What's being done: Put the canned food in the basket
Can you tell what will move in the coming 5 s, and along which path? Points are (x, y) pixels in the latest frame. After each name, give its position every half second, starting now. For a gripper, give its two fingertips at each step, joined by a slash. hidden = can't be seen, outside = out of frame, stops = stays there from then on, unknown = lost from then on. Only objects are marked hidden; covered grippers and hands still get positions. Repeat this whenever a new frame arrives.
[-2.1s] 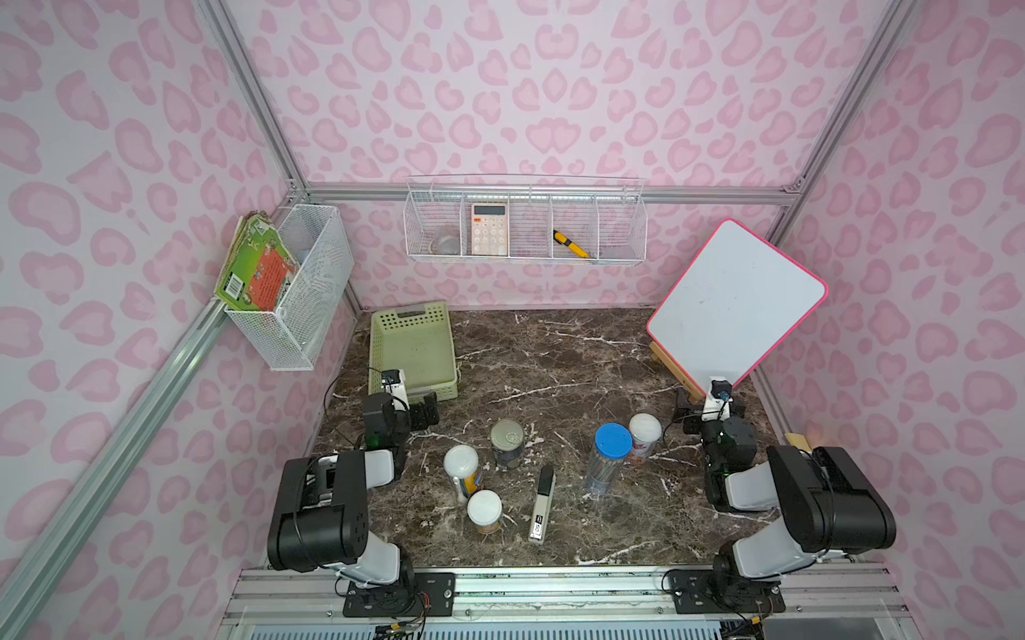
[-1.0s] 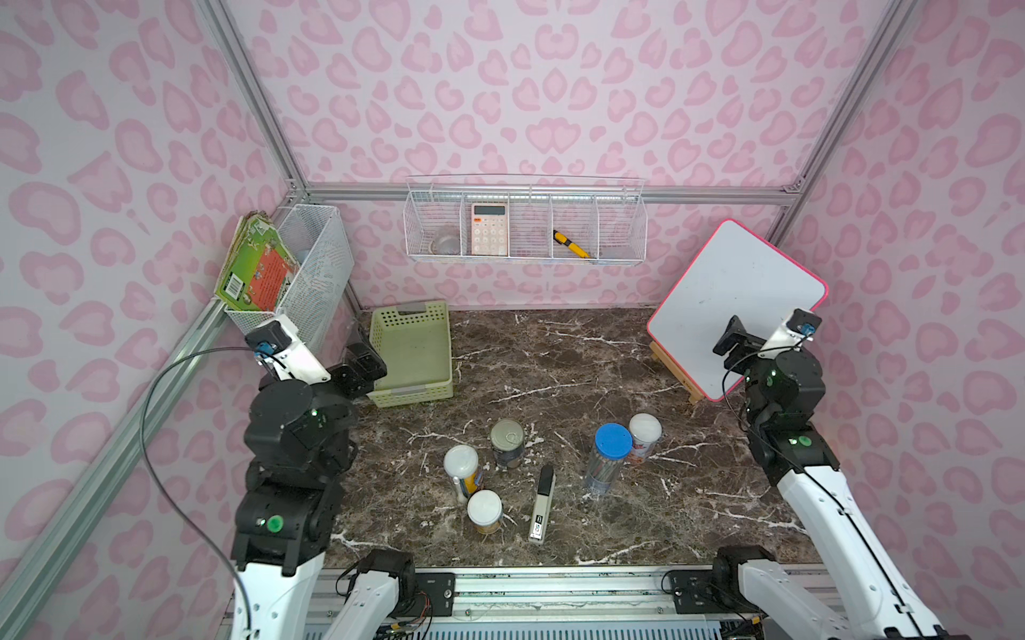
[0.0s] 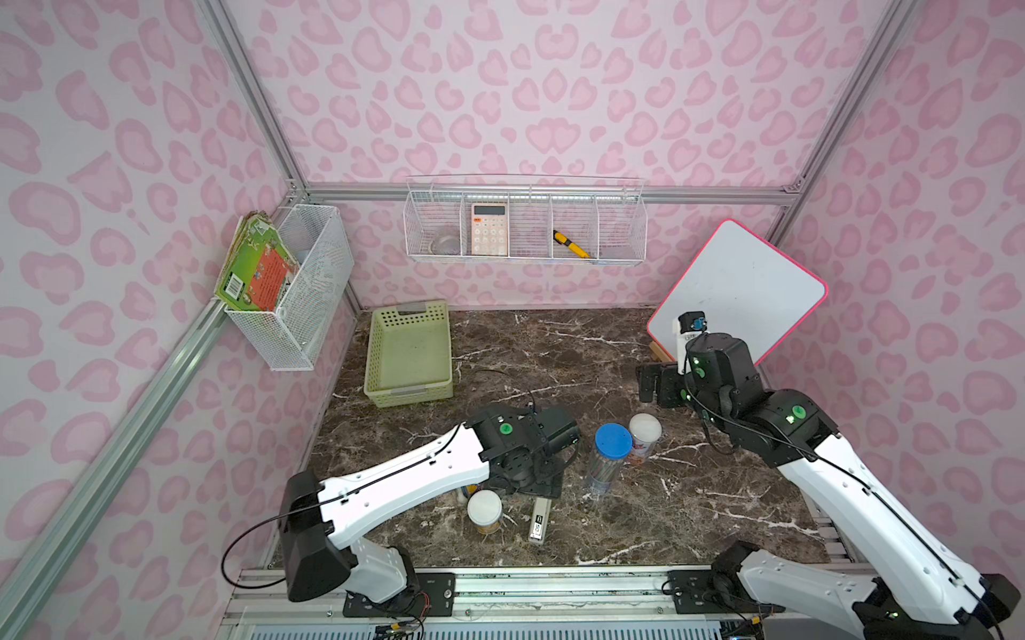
black and beige stapler: (543, 502) (541, 502) (539, 502) (536, 485) hidden hidden hidden (334, 440) (339, 453) (351, 453) (351, 453)
clear tube with blue lid: (607, 459) (607, 459) (607, 459) (607, 459) (604, 458) (651, 445) (710, 429) (744, 421) stops
robot's left gripper: (510, 481)/(554, 487) (524, 506)/(559, 511) (529, 519)/(540, 521) (518, 490)/(531, 492) (452, 425)/(466, 424) (353, 416)/(367, 408) (337, 438)/(348, 429) (333, 452)/(342, 442) (345, 462)/(353, 452) (358, 466)/(373, 450) (337, 429)/(358, 405)
robot's right gripper: (636, 369)/(686, 366) (610, 393)/(655, 382) (591, 430)/(635, 413) (591, 439)/(635, 425) (591, 447)/(616, 438) (613, 354)/(644, 348) (726, 365)/(760, 368) (734, 404)/(764, 412) (735, 403)/(765, 411) (725, 400)/(770, 413) (738, 364)/(790, 380)

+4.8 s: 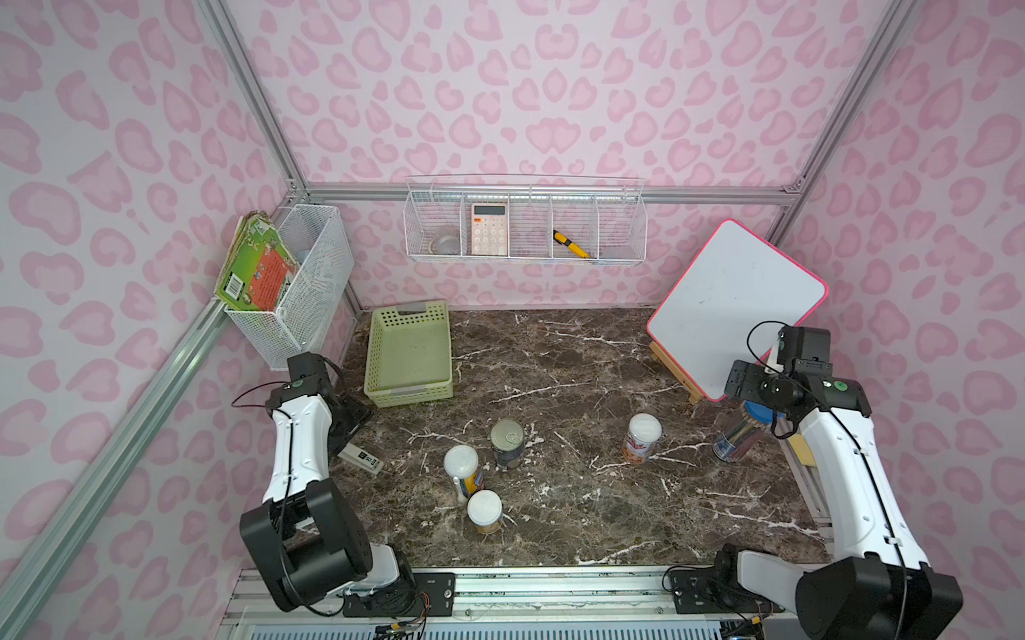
green plastic basket: (410, 354) (410, 354) (410, 354) (406, 347) (406, 341) (418, 332) (434, 336) (486, 359) (546, 403) (574, 423) (581, 456)
robot's left gripper: (345, 442)/(366, 419) (363, 388)/(386, 367) (357, 389)/(380, 375) (368, 390)/(384, 380) (377, 381)/(379, 380) (390, 380)/(392, 378) (405, 404)/(408, 402) (454, 437)/(457, 436) (504, 466)/(508, 465) (528, 479)/(531, 478) (533, 506)/(539, 505)
robot's right gripper: (733, 378)/(784, 394) (738, 324)/(794, 335) (659, 324)/(711, 320) (633, 343)/(683, 334) (627, 346)/(676, 337) (628, 356)/(676, 347) (634, 367)/(683, 360) (640, 366)/(689, 361) (652, 368)/(702, 366) (658, 379)/(707, 377) (640, 397)/(684, 393)

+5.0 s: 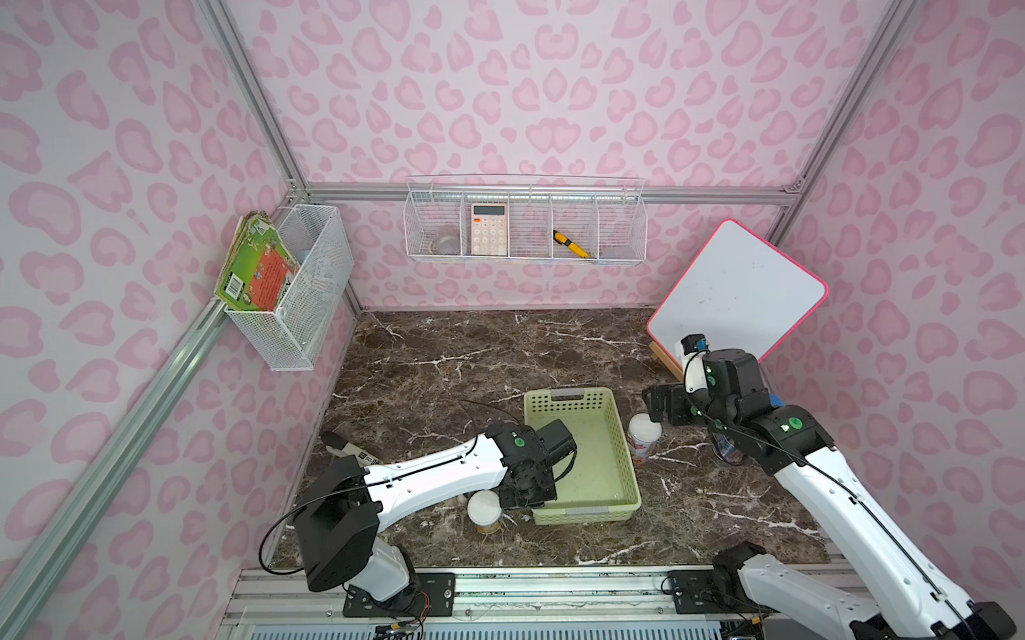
pink can with white lid: (642, 437) (642, 437) (642, 437) (639, 424) (631, 386) (593, 398) (601, 405) stops
robot's left gripper: (534, 505)/(537, 504) (530, 497)/(555, 492) (480, 504)/(510, 499) (433, 531)/(465, 525) (434, 529)/(465, 522) (440, 529)/(471, 522) (440, 531)/(474, 524) (447, 528)/(493, 519) (466, 503)/(506, 495) (471, 502)/(504, 497) (464, 513)/(503, 508)
robot's right gripper: (642, 395)/(686, 390) (631, 419)/(673, 417) (626, 427)/(667, 425) (632, 433)/(661, 431) (621, 377)/(651, 372) (581, 393)/(607, 383) (591, 401)/(615, 393) (582, 398)/(618, 386) (575, 382)/(614, 369) (585, 391)/(625, 377) (585, 392)/(624, 379)

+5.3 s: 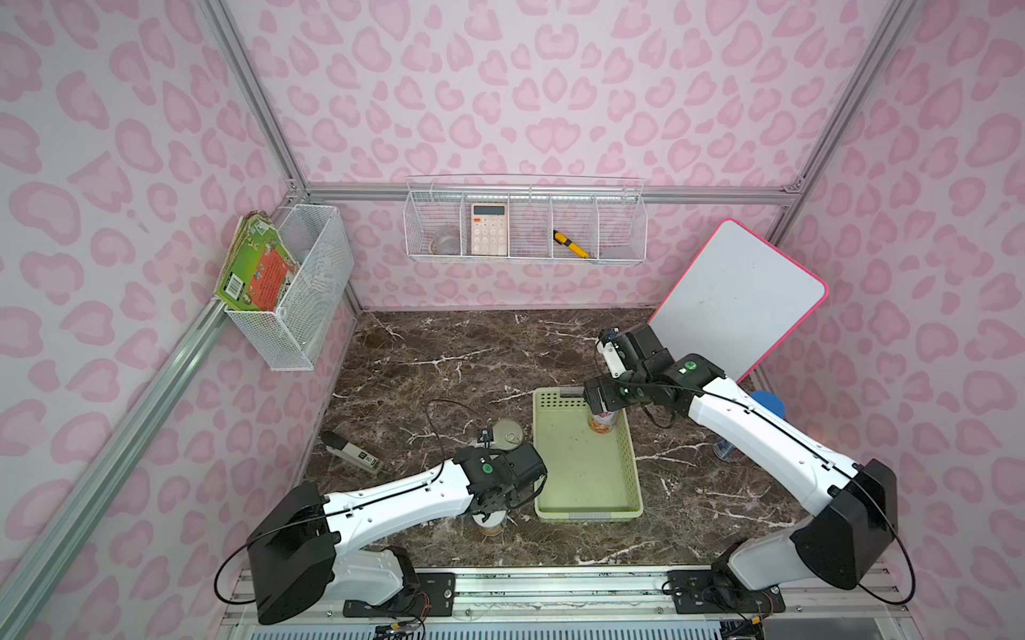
tall yellow can with white lid: hidden hidden hidden hidden (474, 469) (458, 440) (504, 423) (550, 406) stops
robot's left gripper: (472, 503)/(505, 499) (466, 518)/(505, 514) (439, 518)/(487, 510) (453, 496)/(500, 491) (463, 485)/(492, 483) (436, 448)/(471, 447) (517, 399)/(549, 403) (539, 403)/(566, 409) (537, 404)/(564, 411) (534, 406)/(561, 413) (530, 390)/(572, 400)
robot's right gripper: (585, 396)/(625, 383) (586, 398)/(625, 385) (582, 397)/(621, 384) (579, 398)/(617, 385) (579, 402)/(616, 388) (582, 403)/(619, 390) (612, 395)/(652, 387) (616, 399)/(655, 392) (611, 403)/(649, 395) (612, 408)/(649, 401) (614, 411)/(651, 404)

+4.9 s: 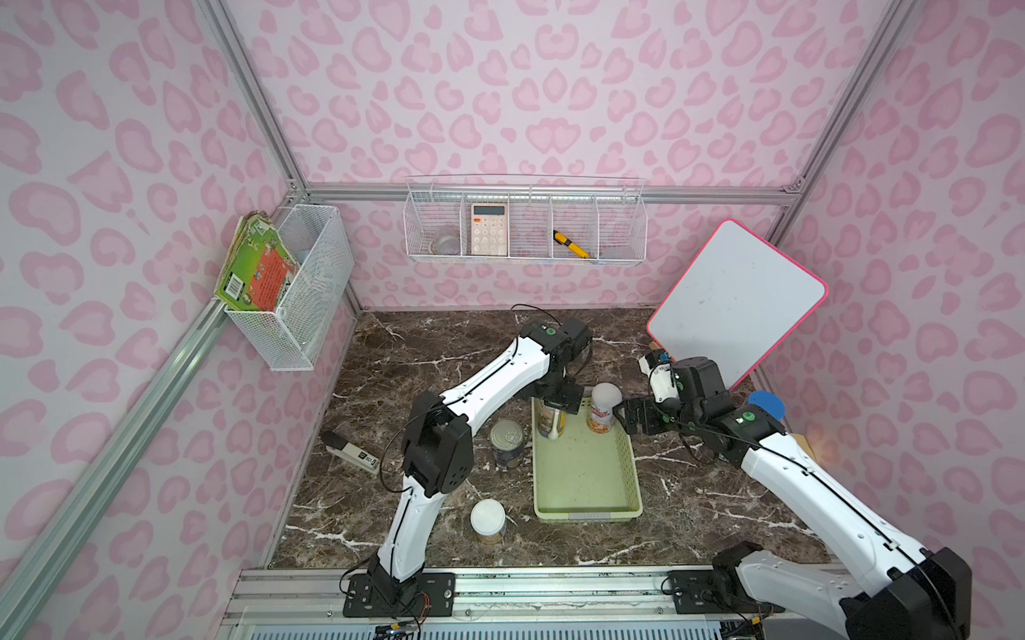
small can with white lid: (487, 518) (487, 518) (487, 518) (487, 515) (493, 501) (529, 472) (554, 477) (553, 490) stops
robot's left gripper: (529, 399)/(569, 410) (466, 431)/(516, 439) (463, 518)/(511, 515) (470, 530)/(506, 527) (477, 505)/(508, 503) (522, 471)/(553, 475) (540, 483)/(570, 491) (542, 494)/(570, 501) (546, 482)/(576, 490) (534, 486)/(578, 499) (526, 436)/(575, 444)
robot's right gripper: (614, 410)/(651, 403) (616, 413)/(653, 407) (591, 404)/(625, 395) (590, 409)/(624, 399) (586, 407)/(620, 396) (600, 409)/(635, 400) (607, 415)/(642, 406) (607, 415)/(642, 406) (605, 412)/(640, 403) (606, 415)/(641, 406) (603, 401)/(637, 392)

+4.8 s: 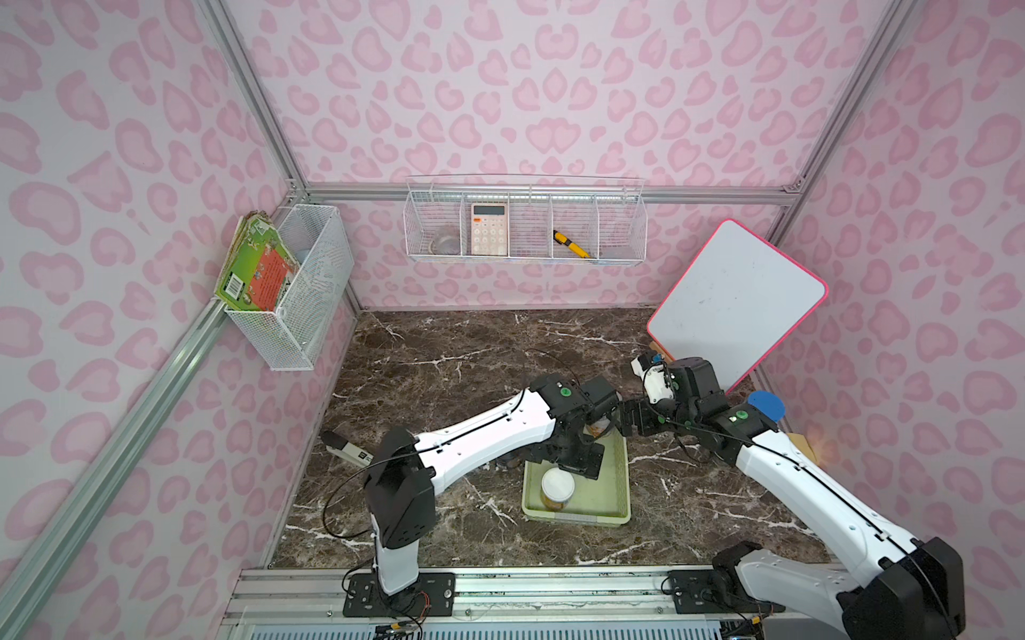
dark can with metal top: (508, 442) (508, 442) (508, 442) (508, 442) (500, 439) (543, 435) (584, 450) (599, 471) stops
robot's left gripper: (543, 460)/(588, 472) (447, 434)/(496, 428) (482, 433)/(525, 431) (488, 445)/(526, 444) (485, 440)/(517, 441) (498, 414)/(534, 421) (567, 443)/(601, 458) (583, 467)/(615, 482) (584, 470)/(616, 484) (583, 464)/(626, 482) (552, 435)/(598, 450)
robot's right gripper: (607, 413)/(642, 404) (578, 399)/(610, 387) (575, 406)/(608, 393) (595, 414)/(629, 404) (603, 416)/(637, 407) (617, 410)/(652, 404) (635, 410)/(671, 409) stops

